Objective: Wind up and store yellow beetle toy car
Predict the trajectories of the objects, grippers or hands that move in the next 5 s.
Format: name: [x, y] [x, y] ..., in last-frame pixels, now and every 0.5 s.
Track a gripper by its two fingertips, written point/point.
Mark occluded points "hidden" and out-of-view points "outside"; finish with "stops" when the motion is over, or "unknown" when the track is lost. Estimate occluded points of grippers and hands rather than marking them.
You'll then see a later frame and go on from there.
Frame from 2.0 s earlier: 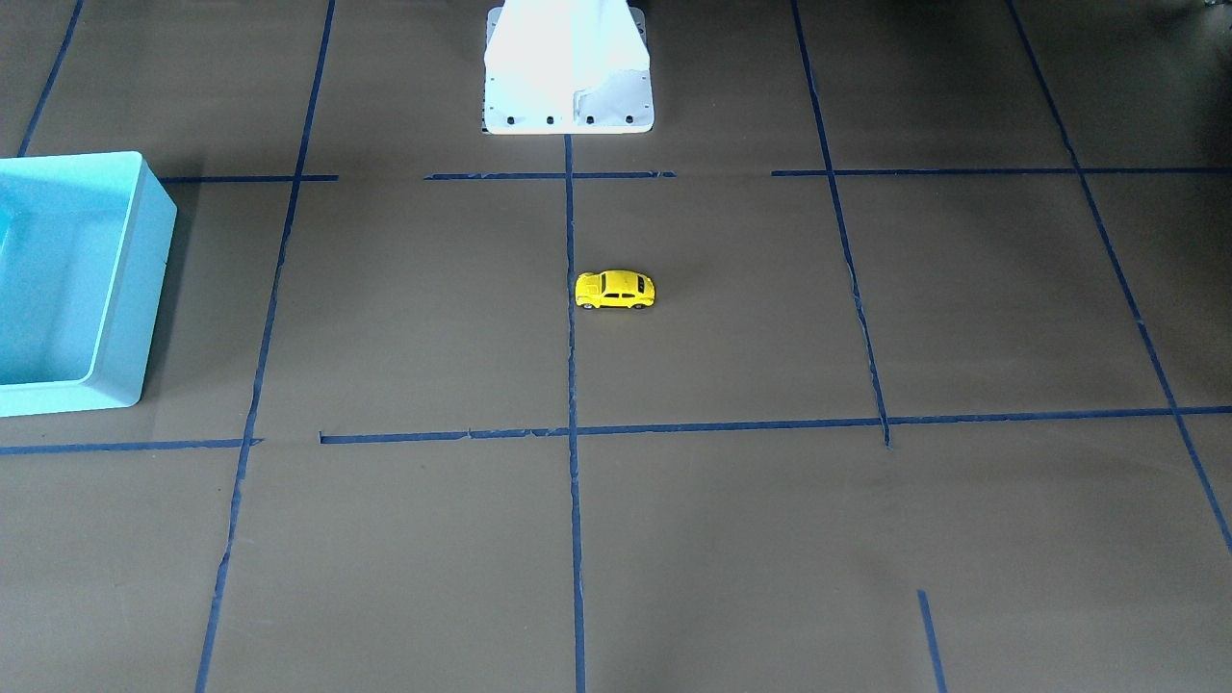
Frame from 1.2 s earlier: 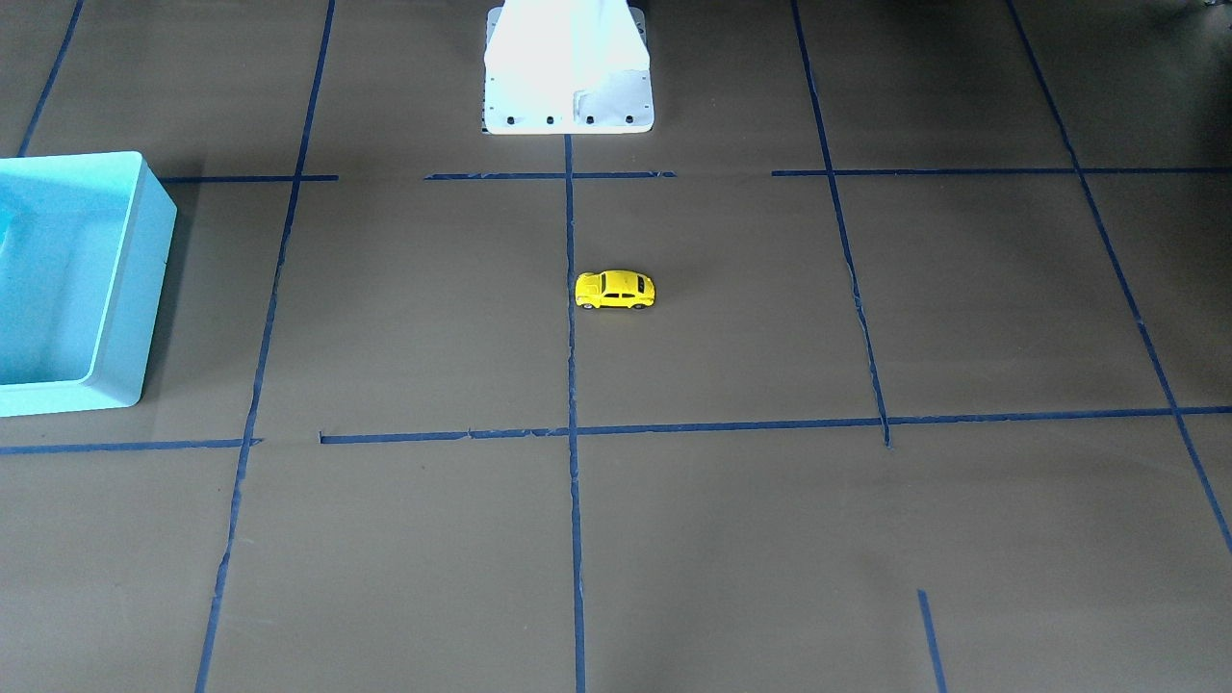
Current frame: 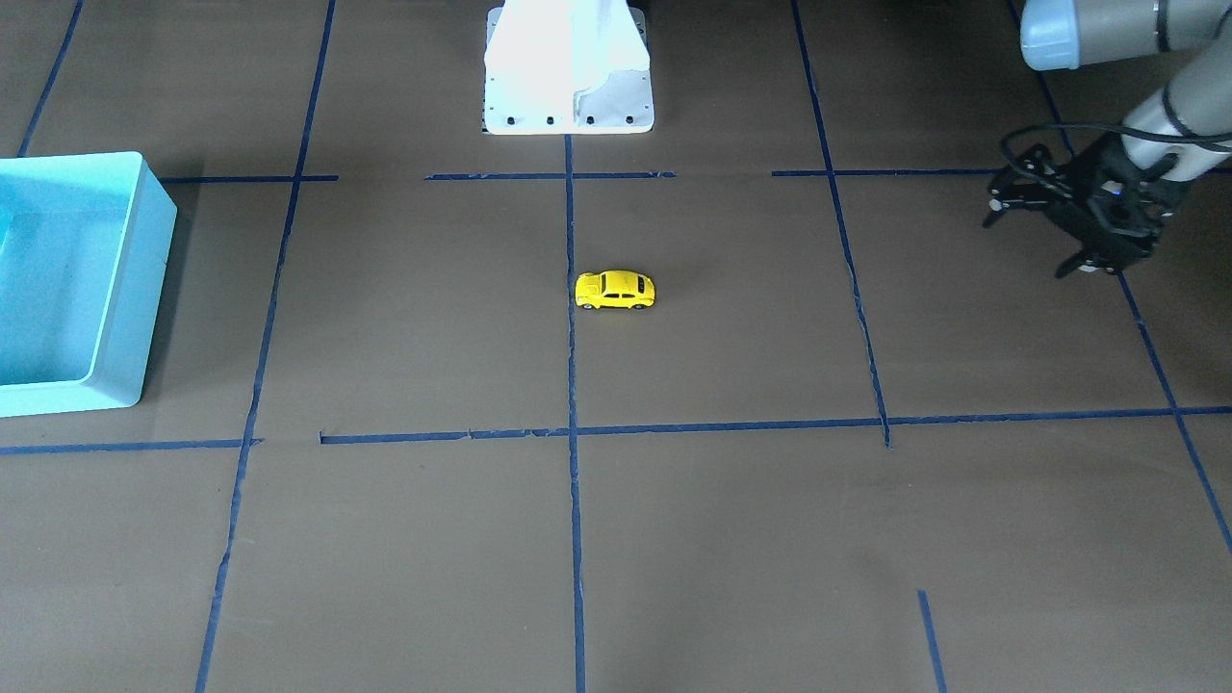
robot's left gripper: [1058, 269]/[990, 224] [850, 246]/[806, 183] [723, 200]/[696, 132] [642, 174]/[624, 106] [618, 234]/[614, 171] [613, 285]/[612, 225] [590, 298]/[593, 241] [586, 301]/[591, 247] [586, 307]/[591, 253] [585, 310]/[591, 257] [588, 310]/[593, 263]

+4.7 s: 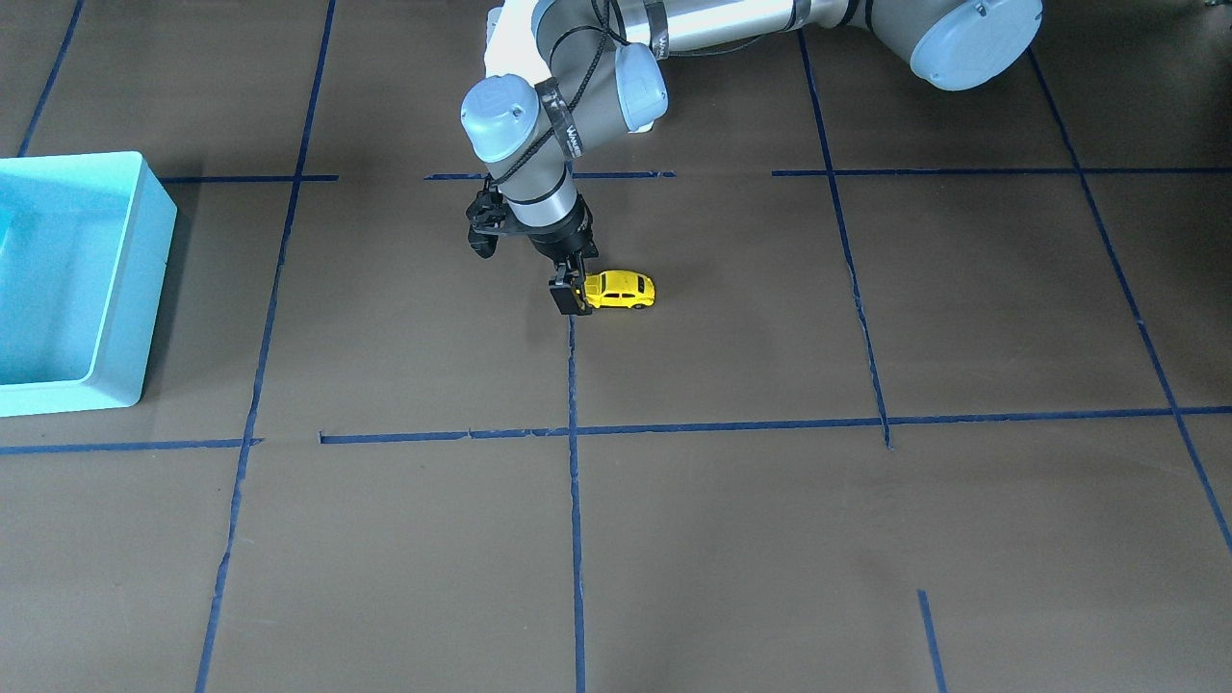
yellow beetle toy car: [616, 289] [615, 287] [615, 286] [607, 289] [587, 300] [578, 300] [569, 299] [560, 298] [569, 300] [577, 302] [585, 304]
robot's left gripper: [585, 310]/[591, 258] [591, 309]/[595, 266] [595, 305]/[598, 272] [585, 301]/[588, 271] [562, 316]/[566, 285] [552, 326]/[553, 294] [541, 318]/[542, 286] [539, 314]/[540, 283] [543, 317]/[544, 285] [550, 319]/[551, 288] [561, 322]/[562, 291]

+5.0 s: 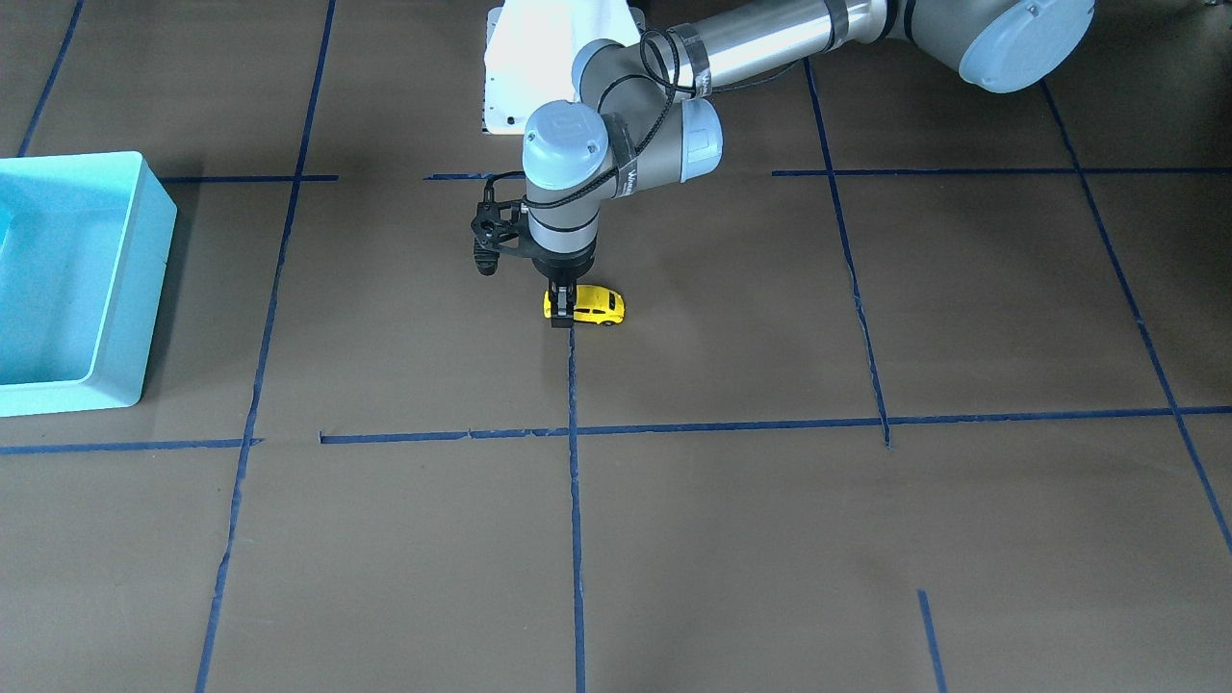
yellow beetle toy car: [585, 304] [594, 303] [603, 302] [612, 300] [556, 297] [437, 294] [345, 292] [302, 291] stops
robot's left gripper: [561, 322]/[562, 291] [576, 321]/[576, 291] [585, 319]/[586, 289] [589, 318]/[589, 287] [589, 326]/[589, 273] [591, 328]/[591, 273] [600, 334]/[598, 278] [656, 358]/[646, 297] [761, 395]/[732, 328] [903, 431]/[851, 364] [1084, 451]/[1001, 389]

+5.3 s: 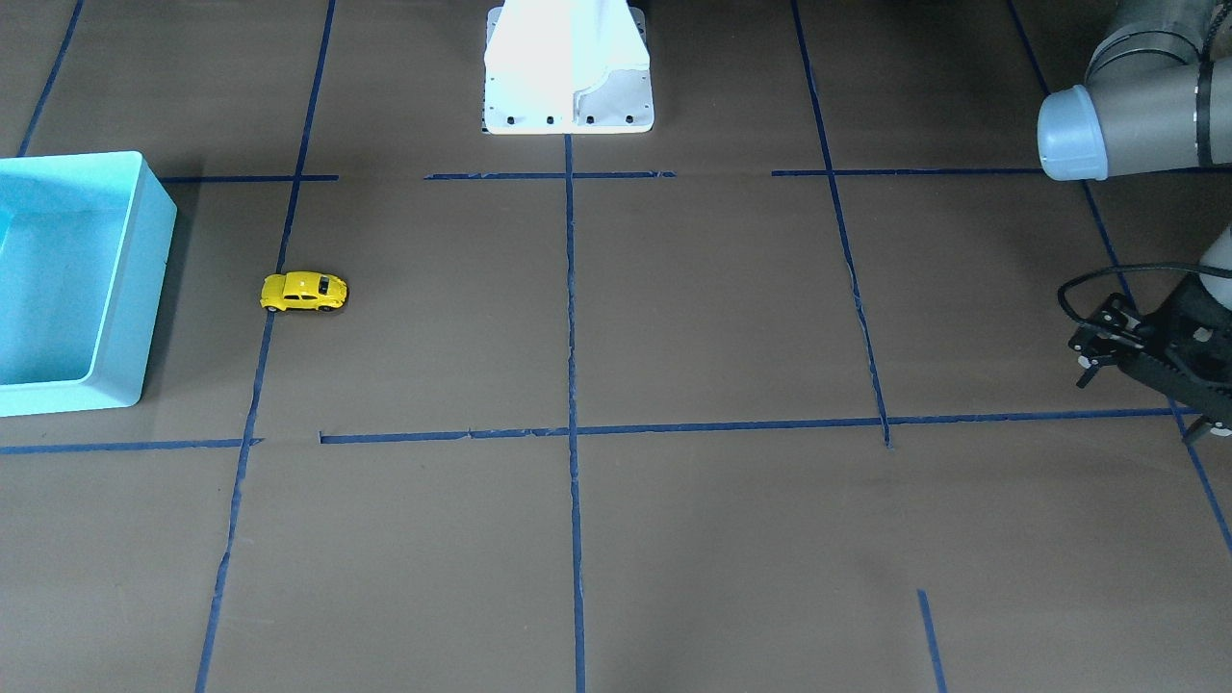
robot's left gripper: [1178, 435]/[1082, 384] outside/[1153, 350] outside outside stops
robot's right gripper: outside outside outside [152, 245]/[78, 302] [260, 220]/[213, 279] [296, 227]/[276, 287] [308, 245]/[294, 304] [313, 247]/[301, 305] [321, 244]/[312, 301] [322, 249]/[312, 305] [317, 261]/[308, 305]

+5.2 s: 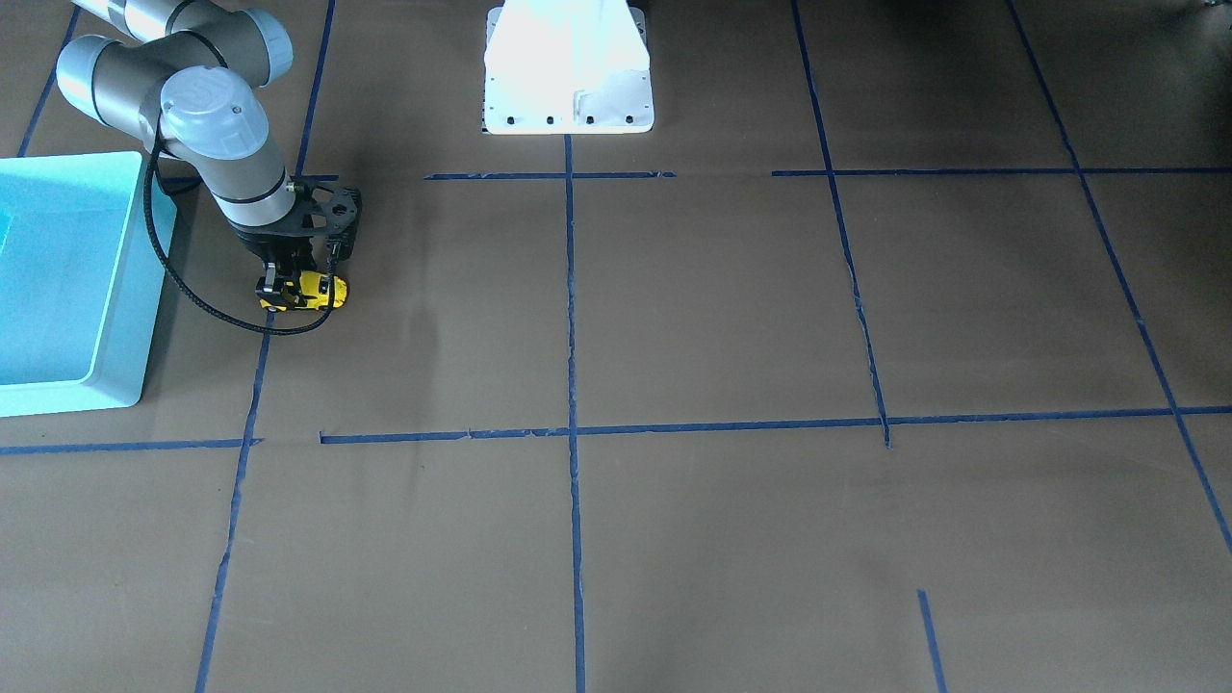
yellow beetle toy car: [304, 291] [213, 268] [122, 244] [57, 236] [42, 257] [27, 277] [39, 282] [50, 287] stops
robot's right gripper: [315, 268]/[308, 303] [299, 264]/[293, 291] [174, 224]/[163, 253] [51, 223]/[42, 253] [38, 258]/[29, 288] [39, 270]/[30, 298] [58, 274]/[51, 303] [64, 277]/[57, 309] [69, 253]/[55, 312] [11, 232]/outside outside

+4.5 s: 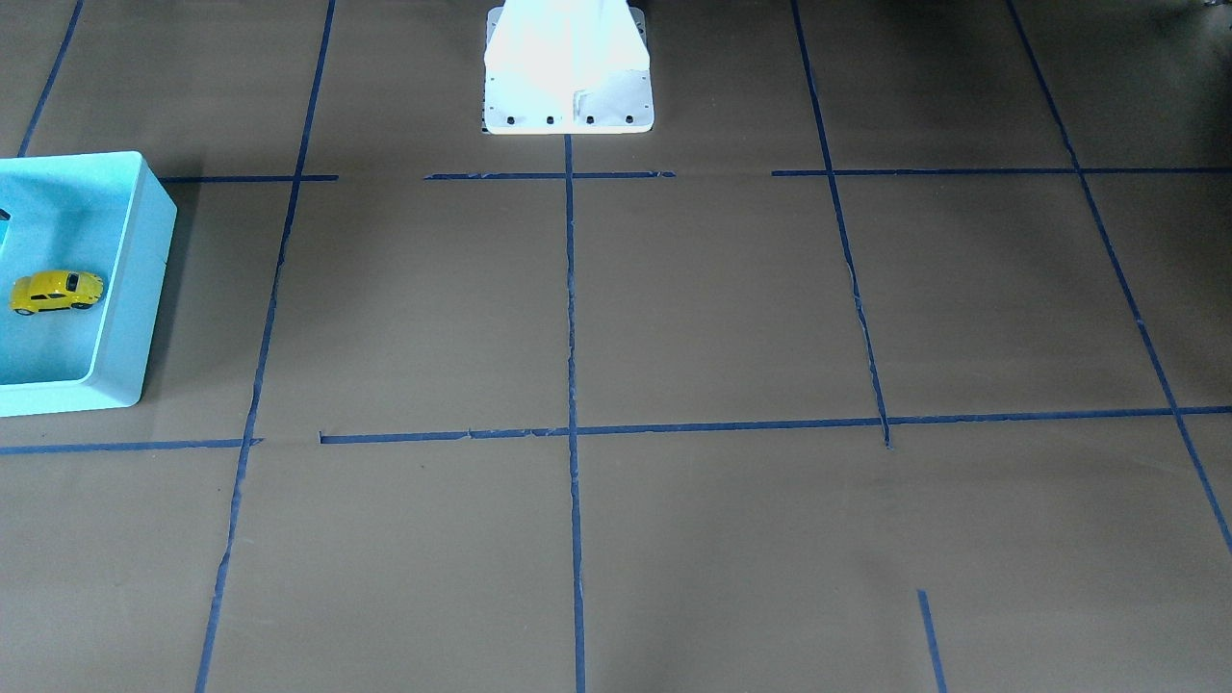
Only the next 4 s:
robot's right gripper: [11, 232]/outside outside outside outside outside outside outside stops

